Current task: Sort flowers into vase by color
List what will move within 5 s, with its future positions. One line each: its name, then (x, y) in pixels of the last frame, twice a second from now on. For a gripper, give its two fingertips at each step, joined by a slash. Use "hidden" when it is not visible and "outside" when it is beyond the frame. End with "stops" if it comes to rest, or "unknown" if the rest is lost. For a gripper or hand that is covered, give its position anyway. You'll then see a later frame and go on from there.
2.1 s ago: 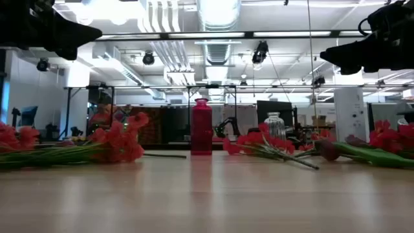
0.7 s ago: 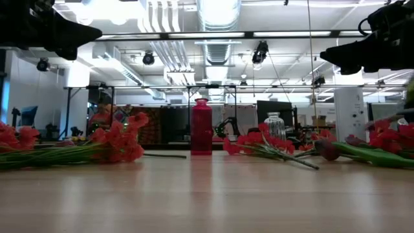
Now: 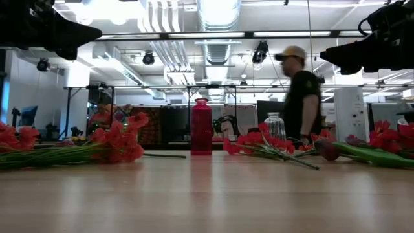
robot's left gripper: (100, 34)/(100, 34) (99, 21)/(99, 21) (98, 13)/(98, 13) outside outside (111, 46)/(111, 46) (100, 76)/(100, 76) (75, 112)/(80, 110) (59, 128)/(66, 130) (69, 134)/(78, 137) (66, 150)/(74, 156)
robot's right gripper: (326, 62)/(321, 64) (326, 60)/(321, 65) (320, 58)/(318, 65) (319, 57)/(317, 64) (331, 13)/(326, 24) (317, 34)/(316, 42) (309, 52)/(309, 60) stops

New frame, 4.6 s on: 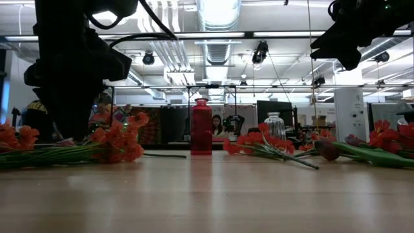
orange-red flower bunch: (87, 146) (89, 147) (90, 147) (95, 148) (119, 107) (164, 37) (197, 8) (206, 10) (205, 13) (204, 16) (203, 19)
robot's left gripper: (70, 136)/(78, 139) (65, 152)/(73, 158) (68, 153)/(72, 157) (78, 154)/(80, 155) (111, 118)/(112, 118) outside outside outside (203, 1)/outside (203, 9)/(204, 8) (202, 12)/(203, 11)

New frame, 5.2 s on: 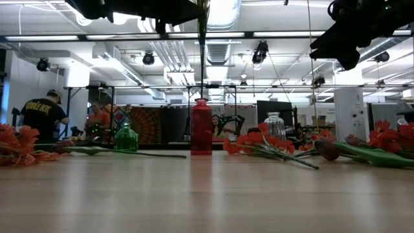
orange-red flower bunch: (203, 21) (203, 23) (203, 26) (204, 31) (207, 39) (207, 43) (207, 45) (207, 50) (206, 71) (208, 70) (210, 70)
robot's left gripper: (201, 14)/(202, 12) (200, 16)/(201, 15) (200, 18)/(201, 16) (204, 25)/(205, 24) (207, 31)/(208, 29) (207, 32)/(208, 31) (207, 37)/(208, 36) (206, 38)/(209, 35) (198, 56)/(203, 53) (176, 58)/(180, 57) (156, 63)/(161, 62)
robot's right gripper: (310, 53)/(309, 60) (310, 53)/(309, 60) (310, 53)/(309, 60) (310, 53)/(309, 60) (310, 53)/(309, 60) (310, 53)/(309, 60) (310, 53)/(309, 60) (310, 53)/(309, 60) (310, 53)/(309, 60) (309, 54)/(309, 61) (304, 63)/(306, 72)

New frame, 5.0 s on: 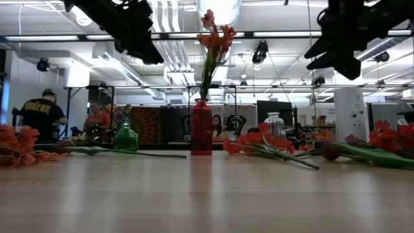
dark red tulip: (373, 156) (373, 156) (373, 156) (373, 156) (373, 156) (373, 156) (371, 156) (364, 150) (317, 85) (265, 48) (259, 45)
robot's left gripper: (156, 63)/(161, 62) (134, 77)/(133, 77) (108, 82)/(100, 77) (121, 59)/(108, 54) (122, 75)/(109, 71) (121, 71)/(111, 69) (120, 72)/(110, 71) (120, 72)/(110, 71) (120, 72)/(110, 70) (124, 69)/(115, 68) (129, 67)/(124, 65)
robot's right gripper: (304, 63)/(306, 72) (307, 86)/(312, 92) (321, 78)/(326, 84) (363, 105)/(372, 109) (360, 136)/(374, 138) (349, 161)/(363, 160) (349, 162)/(353, 161) (344, 150)/(344, 150) (280, 63)/(280, 63) (256, 25)/(256, 25) (254, 20)/(254, 20)

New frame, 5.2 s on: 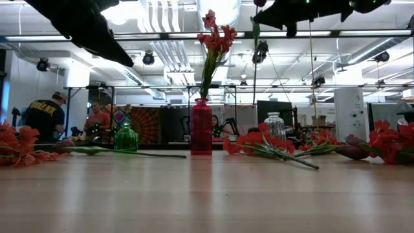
dark red tulip: (256, 44) (274, 37) (275, 50) (273, 56) (272, 60) (272, 62) (268, 69) (262, 81) (257, 88) stops
robot's left gripper: (131, 64)/(130, 62) (131, 63)/(130, 61) (133, 62)/(132, 60) (133, 62)/(132, 60) (133, 62)/(132, 60) (132, 62)/(132, 60) (132, 62)/(132, 60) (132, 62)/(132, 60) (121, 74)/(121, 67) (71, 94)/(69, 80) (25, 89)/(20, 67)
robot's right gripper: (255, 20)/(255, 20) (276, 17)/(276, 17) (272, 28)/(272, 28) (269, 34)/(269, 34) (268, 37)/(268, 37) (268, 39)/(268, 39) (268, 42)/(269, 43) (268, 43)/(272, 46) (276, 43)/(280, 47) (278, 46)/(281, 50) (275, 37)/(277, 43)

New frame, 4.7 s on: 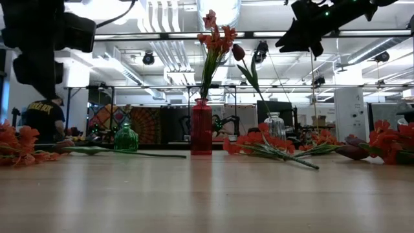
red flower bunch: (401, 144) (401, 144) (401, 144) (401, 144) (401, 144) (401, 144) (401, 144) (401, 144) (401, 145) (400, 141) (368, 95)
robot's left gripper: (49, 97)/(46, 80) (38, 90)/(34, 68) (82, 87)/(75, 73) (96, 85)/(86, 78) (112, 79)/(105, 78) (115, 70)/(104, 66) (120, 69)/(112, 67) (118, 71)/(111, 68) stops
robot's right gripper: (277, 44)/(280, 49) (274, 34)/(276, 41) (286, 50)/(289, 58) (324, 98)/(327, 102) (365, 88)/(368, 93) outside outside outside outside outside outside

